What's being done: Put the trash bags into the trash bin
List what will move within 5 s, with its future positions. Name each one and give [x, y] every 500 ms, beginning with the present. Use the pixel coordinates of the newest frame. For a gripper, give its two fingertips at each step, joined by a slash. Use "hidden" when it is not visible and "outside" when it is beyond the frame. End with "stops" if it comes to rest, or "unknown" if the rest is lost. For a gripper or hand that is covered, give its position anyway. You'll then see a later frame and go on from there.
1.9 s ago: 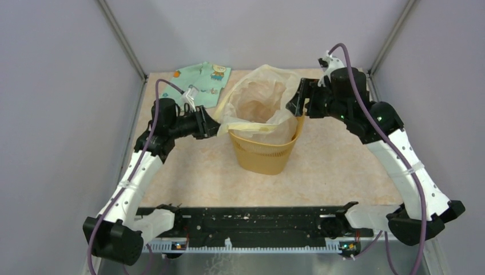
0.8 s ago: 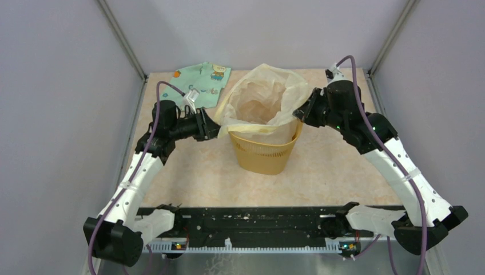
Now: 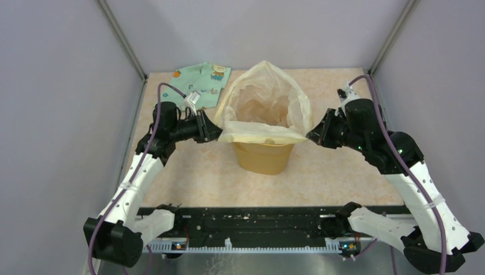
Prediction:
translucent pale yellow trash bag: [264, 107] [265, 112] [266, 114] [266, 113] [264, 114] [264, 114] [264, 114] [264, 114] [263, 116] [261, 118] [260, 119]
robot's left gripper: [225, 133]/[227, 132] [225, 134]/[225, 134] [222, 132]/[226, 132] [208, 121]/[221, 122] [212, 89]/[227, 93] [223, 86]/[234, 90] [232, 83]/[233, 83] [234, 80]/[234, 80] [233, 100]/[233, 100] [222, 108]/[227, 107] [207, 110]/[216, 107]
robot's right gripper: [307, 134]/[307, 134] [307, 143]/[307, 143] [307, 140]/[318, 141] [309, 127]/[326, 127] [303, 98]/[320, 96] [305, 90]/[312, 89] [304, 89]/[307, 89] [305, 89]/[306, 89] [298, 94]/[298, 94] [293, 96]/[300, 98] [312, 95]/[323, 98]

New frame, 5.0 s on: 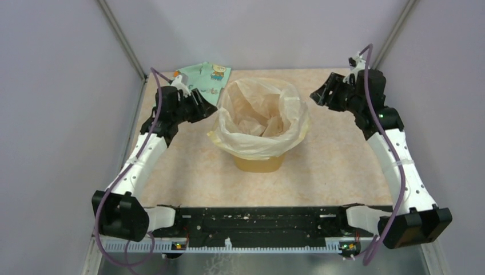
robot's left gripper: [207, 110]/[216, 107] [208, 126]/[215, 120] [218, 132]/[220, 125] [219, 129]/[219, 129] [226, 138]/[226, 138] [224, 148]/[224, 148] [217, 152]/[217, 152] stops
robot's right gripper: [312, 95]/[322, 98] [303, 117]/[313, 122] [301, 118]/[304, 122] [303, 121]/[303, 121] [301, 134]/[301, 134] [304, 147]/[304, 147] [312, 151]/[312, 151] [310, 141]/[323, 145] [309, 112]/[330, 117] [285, 97]/[311, 99] [262, 90]/[288, 92]

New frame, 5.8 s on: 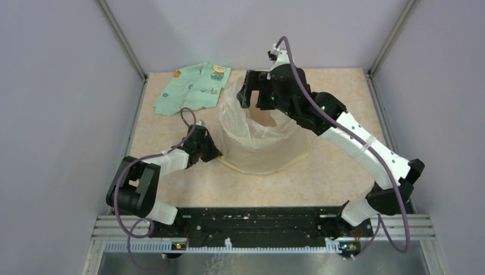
robot's right gripper: [238, 95]/[262, 95] [237, 104]/[262, 102] [242, 114]/[264, 110] [246, 123]/[266, 120] [248, 130]/[267, 126] [250, 136]/[268, 132] [251, 137]/[268, 132] [250, 140]/[267, 134] [251, 143]/[267, 137] [251, 146]/[267, 140] [250, 150]/[265, 142]

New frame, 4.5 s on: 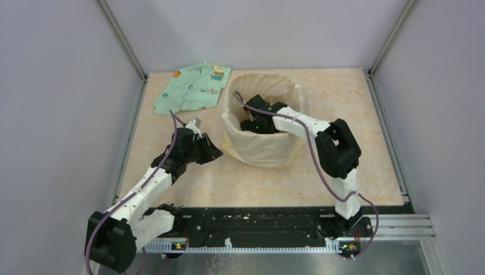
translucent pale yellow trash bag: [264, 120] [262, 121] [261, 121] [260, 124] [258, 130] [257, 134] [256, 131] [257, 130] [256, 128] stops
yellow plastic trash bin: [263, 121] [262, 122] [261, 123] [259, 126] [257, 132] [256, 135] [255, 133] [256, 133] [255, 131] stops
robot's left gripper: [217, 154]/[222, 152] [218, 150]/[222, 149] [216, 142]/[221, 141] [214, 142]/[219, 141] [221, 145]/[225, 144] [220, 147]/[225, 146] [220, 148]/[225, 147] [220, 148]/[225, 147] [220, 148]/[224, 147] [206, 131]/[212, 130] [203, 115]/[212, 114]
robot's right gripper: [251, 146]/[267, 140] [250, 150]/[265, 142] [250, 156]/[262, 147] [252, 163]/[264, 153] [250, 171]/[261, 160] [253, 175]/[264, 161] [252, 170]/[264, 156] [250, 168]/[264, 155] [249, 165]/[263, 153] stops

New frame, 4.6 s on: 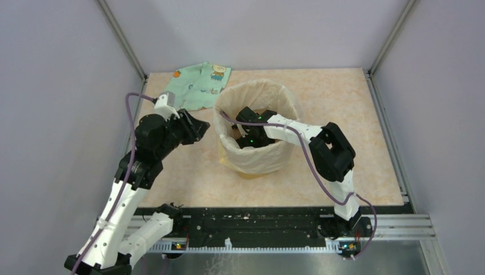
robot's left gripper: [202, 124]/[209, 123] [206, 116]/[215, 114] [208, 114]/[216, 113] [208, 115]/[216, 114] [208, 115]/[216, 114] [208, 115]/[216, 114] [208, 115]/[216, 114] [208, 115]/[216, 114] [207, 113]/[216, 112] [207, 109]/[217, 108] [210, 109]/[220, 108]
robot's right gripper: [249, 164]/[264, 152] [249, 164]/[264, 152] [250, 161]/[265, 150] [250, 157]/[264, 148] [249, 154]/[262, 145] [249, 151]/[262, 143] [249, 148]/[262, 140] [247, 138]/[261, 130] [254, 115]/[272, 107] [281, 107]/[301, 102] [286, 110]/[289, 109]

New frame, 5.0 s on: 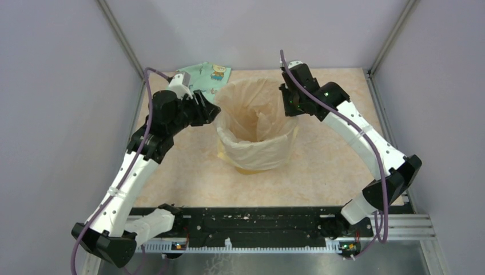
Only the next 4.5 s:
translucent pale yellow trash bag: [255, 125] [259, 120] [263, 115] stops
yellow plastic trash bin: [255, 126] [259, 122] [262, 117] stops
robot's left gripper: [210, 109]/[220, 107] [210, 103]/[221, 102] [209, 101]/[221, 100] [206, 101]/[224, 101] [201, 102]/[221, 106] [199, 113]/[219, 120] [200, 122]/[220, 127] stops
robot's right gripper: [286, 110]/[289, 109] [291, 105]/[291, 105] [289, 98]/[301, 98] [284, 94]/[309, 95] [299, 103]/[324, 103] [316, 119]/[339, 118] [318, 124]/[340, 122] stops

